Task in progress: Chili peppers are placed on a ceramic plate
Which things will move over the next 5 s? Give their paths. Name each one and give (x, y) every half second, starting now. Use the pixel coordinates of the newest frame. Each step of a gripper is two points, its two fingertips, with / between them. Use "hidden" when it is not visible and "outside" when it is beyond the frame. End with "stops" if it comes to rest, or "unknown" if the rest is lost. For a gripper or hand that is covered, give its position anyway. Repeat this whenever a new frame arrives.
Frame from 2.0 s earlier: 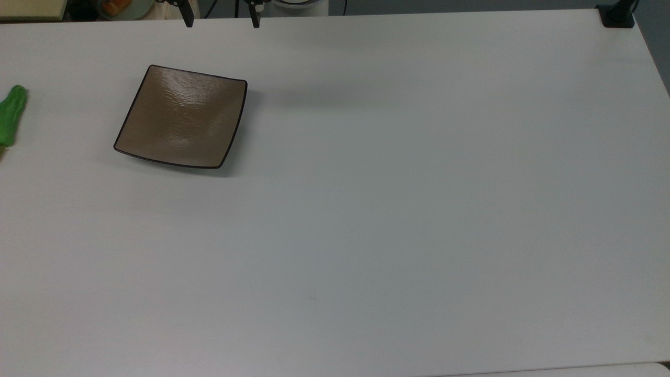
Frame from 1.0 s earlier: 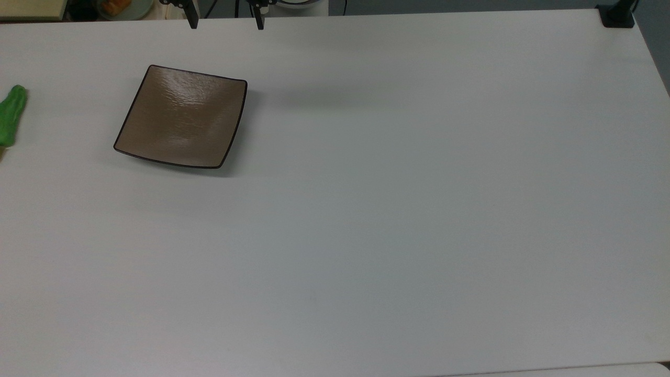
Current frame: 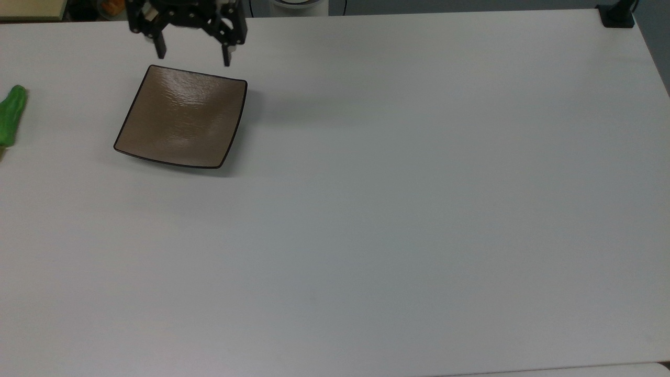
gripper: (166, 53)/(225, 60) (106, 76)/(163, 90) (55, 103)/(109, 122) (13, 104)/(61, 127) outside/(38, 131) outside/(35, 122) outside/(35, 118) outside/(34, 115) outside/(30, 119) outside/(24, 130) outside/(14, 130)

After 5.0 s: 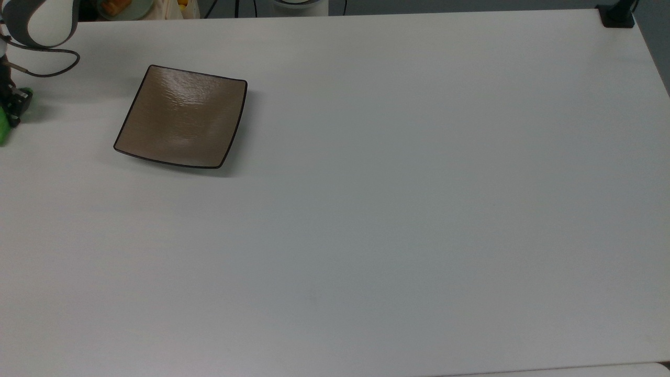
green chili pepper: (5, 119) (1, 120) (13, 122) (56, 117) (104, 107) (151, 111) (164, 125) stops
gripper: outside/(14, 130) outside/(9, 131) (8, 128)/(22, 132) (50, 125)/(64, 128) (100, 110)/(115, 111) (143, 106)/(161, 106) (136, 100)/(179, 98) (142, 75)/(186, 74) (165, 54)/(215, 56) (225, 59)/(278, 62) (239, 59)/(293, 62)

